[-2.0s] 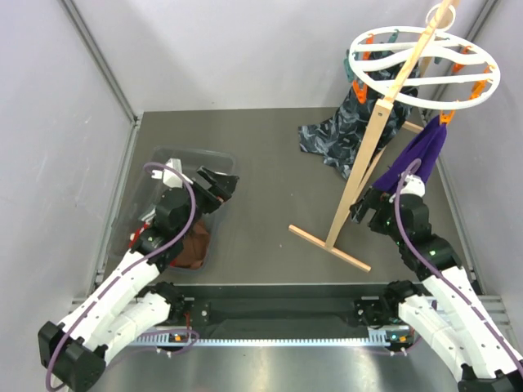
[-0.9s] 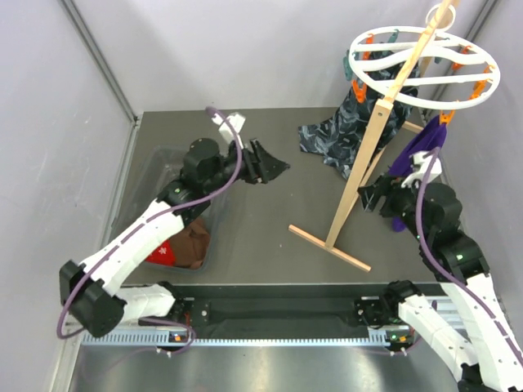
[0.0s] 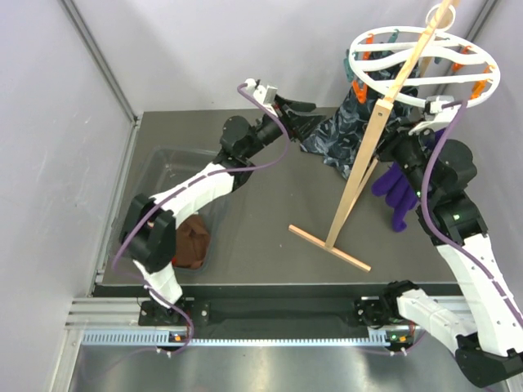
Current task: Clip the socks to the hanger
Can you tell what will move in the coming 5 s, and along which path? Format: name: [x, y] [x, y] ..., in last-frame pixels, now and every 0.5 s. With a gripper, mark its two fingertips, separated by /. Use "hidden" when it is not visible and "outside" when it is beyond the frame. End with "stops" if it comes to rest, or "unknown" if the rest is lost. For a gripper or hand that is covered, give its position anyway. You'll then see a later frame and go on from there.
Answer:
purple glove: [411, 171] [411, 171] [411, 171] [411, 171] [411, 171] [411, 171] [413, 171] [434, 174] [432, 171] stops
robot's left gripper: [315, 104]/[325, 114] [349, 95]/[353, 105] [372, 96]/[377, 110] [375, 99]/[380, 108] [367, 98]/[373, 107] [367, 90]/[371, 97] [368, 98]/[370, 101] [381, 115]/[383, 119] stops
robot's right gripper: [367, 123]/[376, 123] [379, 117]/[397, 119] [392, 126]/[415, 130] [389, 130]/[412, 134] [383, 131]/[407, 133] [382, 129]/[407, 132] [375, 125]/[400, 128] [376, 117]/[402, 122] [369, 109]/[392, 114] [367, 110]/[383, 113] [365, 108]/[382, 109]

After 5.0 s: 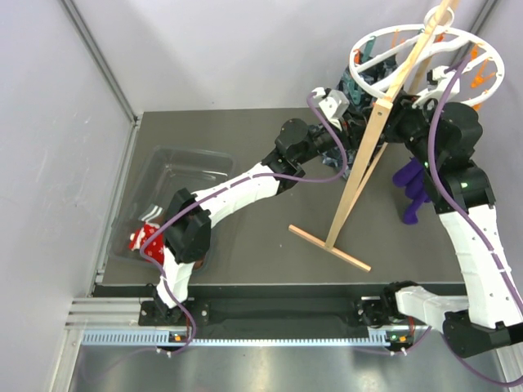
brown sock with striped cuff: [191, 233] [191, 233] [191, 233] [191, 233] [191, 233] [191, 233] [191, 232] [191, 231] [200, 217] [226, 185] [234, 172]
robot's left gripper: [381, 119]/[384, 123] [380, 119]/[383, 122] [350, 128]/[360, 138] [248, 140]/[259, 139] [187, 182]/[213, 176] [168, 215]/[188, 203] [175, 220]/[192, 207] [185, 215]/[185, 214] [199, 180]/[199, 180] [261, 148]/[261, 148] [197, 124]/[198, 124]
robot's right gripper: [366, 108]/[383, 110] [374, 105]/[375, 105] [378, 101]/[380, 101] [379, 104]/[381, 104] [378, 106]/[380, 106] [378, 107]/[380, 108] [376, 110]/[378, 111] stops

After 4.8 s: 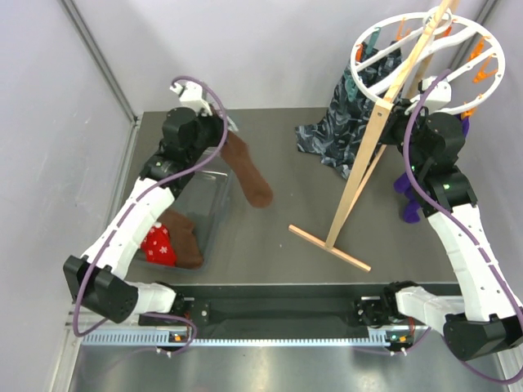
brown sock with striped cuff: [244, 163] [214, 191] [196, 208] [195, 209] [195, 209] [194, 209] [204, 178] [252, 147] [319, 150] [342, 159] [346, 158]
robot's left gripper: [225, 122]/[225, 122] [193, 154]/[193, 154] [196, 188]/[198, 188] [180, 188]/[201, 182] [176, 196]/[189, 188] [182, 195]/[186, 192] [181, 168]/[181, 168] [259, 110]/[259, 110] [328, 119]/[328, 119] [359, 122]/[359, 122] [364, 121]/[364, 121]

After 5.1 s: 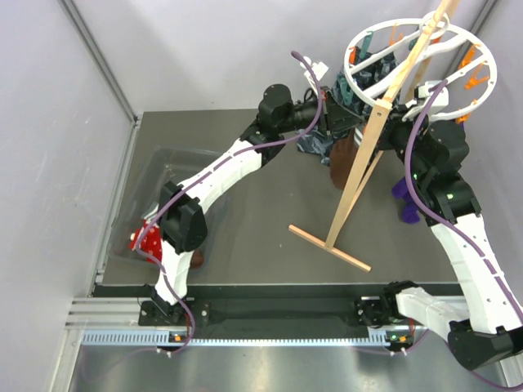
white round clip hanger: [420, 69] [420, 70] [423, 70] [426, 71] [429, 71] [427, 72] [426, 72] [424, 73] [423, 73] [438, 73] [426, 83]
brown sock with striped cuff: [347, 157] [347, 159] [348, 158] [354, 162] [363, 168] [362, 162] [356, 153] [353, 149] [354, 149] [392, 162] [404, 187]
dark patterned cloth: [351, 120] [351, 120] [352, 120] [353, 120] [354, 120] [354, 120] [356, 120] [358, 120] [357, 121] [355, 122] [341, 127]
purple glove: [429, 172] [429, 172] [430, 173] [431, 173] [433, 174] [432, 172] [427, 172] [423, 172] [425, 173] [454, 151] [456, 152]
robot's left gripper: [363, 119]/[363, 119] [363, 117]/[363, 117] [363, 115]/[363, 115] [366, 122]/[366, 122] [350, 125]/[359, 129] [317, 122]/[332, 130] [323, 110]/[334, 121] [345, 86]/[353, 98] [354, 82]/[357, 86] [362, 121]/[366, 125] [372, 142]/[377, 147]
robot's right gripper: [369, 115]/[371, 115] [369, 115]/[371, 115] [369, 115]/[371, 115] [358, 120]/[375, 118] [364, 126]/[392, 126] [374, 155]/[401, 156] [370, 169]/[390, 168] [375, 176]/[392, 175] [372, 176]/[388, 175] [370, 171]/[385, 171] [398, 149]/[409, 152]

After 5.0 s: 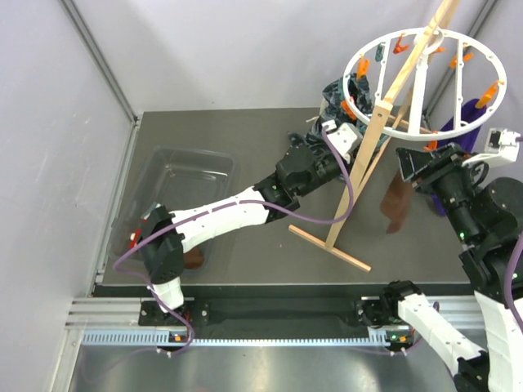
robot's left gripper: [374, 144]/[378, 149] [374, 149]/[379, 154] [375, 149]/[379, 154] [376, 152]/[380, 158] [354, 147]/[356, 154] [369, 157]/[367, 162] [379, 150]/[377, 156] [384, 153]/[383, 155] [388, 160]/[389, 163] [381, 155]/[384, 159] [380, 155]/[383, 159]
robot's right gripper: [398, 145]/[409, 149] [380, 150]/[390, 153] [376, 144]/[384, 146] [381, 144]/[383, 144] [379, 144]/[381, 144] [378, 144]/[380, 144] [379, 145]/[381, 145] [383, 145]/[385, 145] [380, 147]/[395, 150] [383, 144]/[399, 147] [373, 146]/[388, 147]

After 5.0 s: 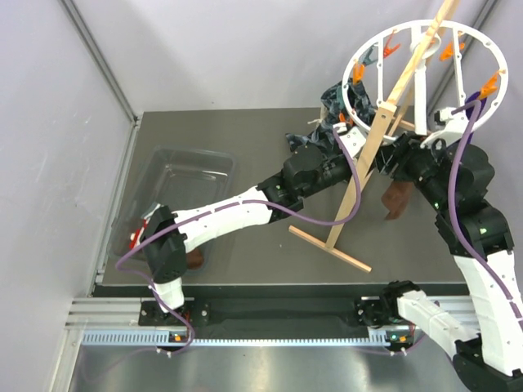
brown sock with striped cuff: [406, 182] [408, 180] [407, 181] [402, 183] [396, 184] [396, 183] [396, 183] [394, 184] [394, 184] [402, 183] [403, 184]
purple glove: [453, 146] [454, 142] [455, 144] [452, 152] [449, 158] [448, 157] [449, 155] [449, 157] stops
robot's left gripper: [380, 155]/[383, 159] [371, 152]/[380, 162] [358, 149]/[369, 161] [377, 144]/[387, 158] [380, 150]/[385, 156] [378, 150]/[381, 153] [377, 151]/[380, 155] [374, 149]/[378, 154] [369, 145]/[378, 155] [363, 138]/[375, 150] [372, 137]/[383, 152]
robot's right gripper: [373, 146]/[388, 147] [383, 140]/[383, 140] [379, 140]/[379, 140] [378, 143]/[378, 143] [379, 144]/[379, 144] [379, 143]/[390, 144] [375, 138]/[380, 139] [381, 138]/[381, 138] [384, 139]/[384, 139] [399, 141]/[399, 141] [401, 142]/[401, 142]

